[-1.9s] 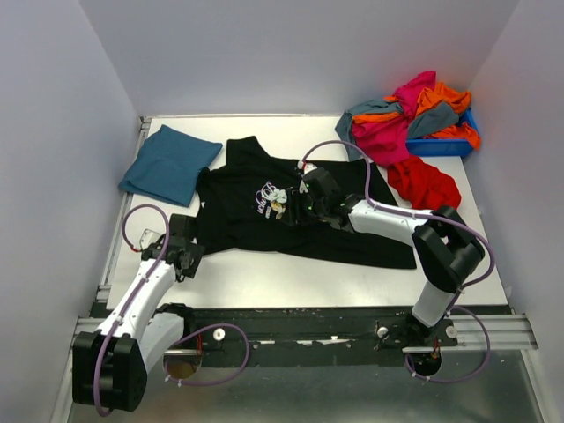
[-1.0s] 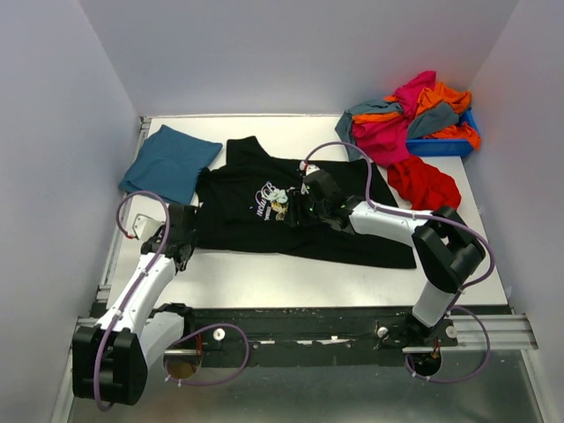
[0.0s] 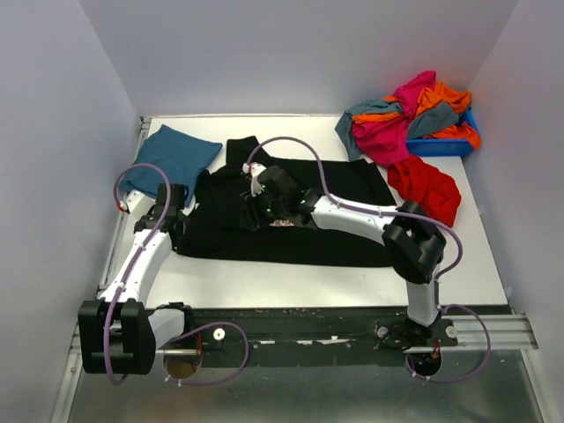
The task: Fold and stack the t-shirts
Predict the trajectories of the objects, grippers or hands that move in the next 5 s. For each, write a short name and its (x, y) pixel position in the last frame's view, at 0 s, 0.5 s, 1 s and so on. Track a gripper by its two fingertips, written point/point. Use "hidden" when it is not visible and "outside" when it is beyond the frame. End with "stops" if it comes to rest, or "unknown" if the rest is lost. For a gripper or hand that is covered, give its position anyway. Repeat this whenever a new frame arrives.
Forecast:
robot's left gripper: (164, 241)/(176, 224) (164, 224)/(176, 209) (162, 224)/(173, 208) (168, 220)/(178, 207) (183, 200)/(195, 189) (201, 190)/(212, 181) (211, 187)/(220, 180) (216, 184)/(219, 182) (218, 181)/(221, 179) stops
robot's right gripper: (242, 224)/(250, 219) (226, 229)/(233, 221) (227, 229)/(227, 228) (232, 215)/(232, 215) (261, 212)/(264, 211) (259, 211)/(260, 211) (265, 207)/(265, 207) (285, 202)/(292, 202) (367, 211)/(381, 214) (393, 221)/(405, 229) (398, 224)/(398, 224)

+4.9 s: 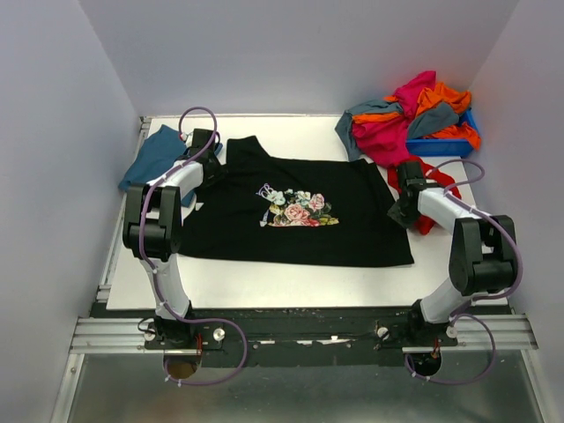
robot's left gripper: (219, 178)/(219, 178) (218, 177)/(218, 177) (217, 175)/(217, 175) (216, 175)/(216, 175) (210, 176)/(222, 169) (215, 196)/(227, 187) (202, 226)/(214, 215) (196, 243)/(207, 231) (194, 260)/(200, 252) (186, 264)/(192, 256) (187, 260)/(192, 253)
robot's right gripper: (396, 223)/(399, 225) (403, 220)/(403, 220) (400, 207)/(415, 222) (432, 202)/(442, 222) (435, 194)/(447, 217) (410, 251)/(415, 260) (402, 260)/(407, 269) (406, 261)/(406, 261) (410, 252)/(410, 252) stops

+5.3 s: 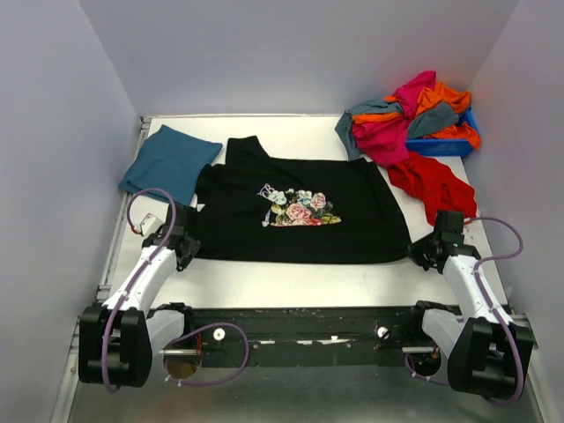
black floral t-shirt: (293, 209) (293, 209) (292, 205) (290, 180) (277, 143) (275, 112) (273, 81) (267, 145) (267, 189) (268, 208) (265, 216)
robot's left gripper: (186, 258)/(191, 250) (189, 252)/(189, 252) (183, 246)/(183, 246) (162, 185)/(162, 185) (91, 86)/(91, 86) (129, 78)/(129, 78) (123, 37)/(123, 37) (146, 137)/(146, 137) (163, 219)/(163, 219) (160, 256)/(160, 256) (142, 276)/(148, 255)
robot's right gripper: (409, 253)/(409, 253) (409, 253)/(409, 253) (411, 250)/(411, 250) (423, 183)/(423, 183) (474, 126)/(474, 126) (421, 93)/(421, 93) (424, 57)/(424, 57) (395, 153)/(395, 153) (391, 226)/(391, 226) (391, 266)/(391, 266) (393, 253)/(403, 268)

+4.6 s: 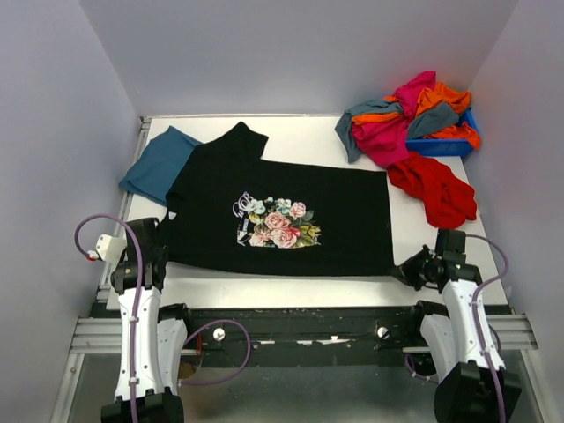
robot's left gripper: (156, 259)/(156, 259) (137, 275)/(144, 251) (154, 226)/(167, 211) (185, 208)/(197, 198) (187, 205)/(199, 195) (189, 204)/(200, 194) (184, 207)/(194, 199) (169, 198)/(180, 190) (169, 203)/(179, 196) (168, 201)/(178, 194) (168, 198)/(177, 191)
robot's right gripper: (391, 271)/(391, 271) (391, 249)/(401, 262) (378, 241)/(385, 246) (374, 242)/(381, 245) (373, 242)/(373, 242) (382, 236)/(382, 236) (377, 228)/(388, 233) (289, 216)/(297, 216) (241, 209)/(248, 210) (232, 219)/(239, 220) (228, 222)/(234, 223)

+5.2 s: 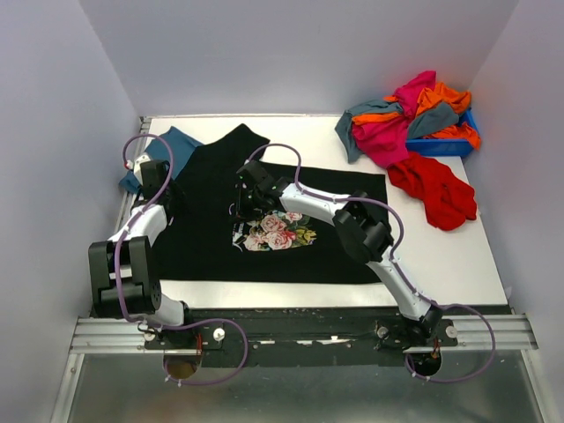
robot's left gripper: (168, 199)/(177, 192) (171, 200)/(179, 194) (173, 201)/(180, 196) (174, 203)/(181, 198) (179, 207)/(179, 207) (178, 203)/(178, 203) (177, 191)/(177, 191) (179, 179)/(179, 179) (180, 172)/(180, 172) (181, 167)/(181, 167) (189, 162)/(189, 161)
robot's right gripper: (230, 223)/(232, 223) (231, 223)/(232, 223) (231, 223)/(232, 223) (231, 223)/(232, 223) (232, 223)/(232, 223) (233, 222)/(233, 222) (235, 218)/(235, 218) (238, 206)/(238, 206) (239, 192)/(239, 192) (239, 184)/(239, 184) (243, 183)/(250, 185)

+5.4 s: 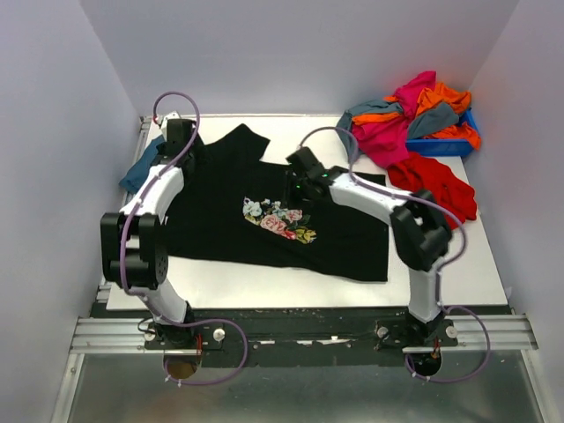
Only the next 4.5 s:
robot's left gripper: (182, 166)/(202, 157) (183, 233)/(199, 221) (184, 247)/(192, 239) (176, 247)/(181, 240) (176, 242)/(178, 238) (173, 243)/(176, 239) (174, 239)/(181, 230) (167, 239)/(174, 229) (165, 236)/(170, 227) (173, 232)/(176, 227)
robot's right gripper: (283, 206)/(290, 207) (364, 235)/(372, 237) (376, 236)/(381, 238) (373, 238)/(375, 239) (381, 230)/(381, 230) (387, 227)/(387, 227) (388, 219)/(397, 226) (382, 256)/(382, 256) (383, 266)/(383, 266) (399, 272)/(399, 272)

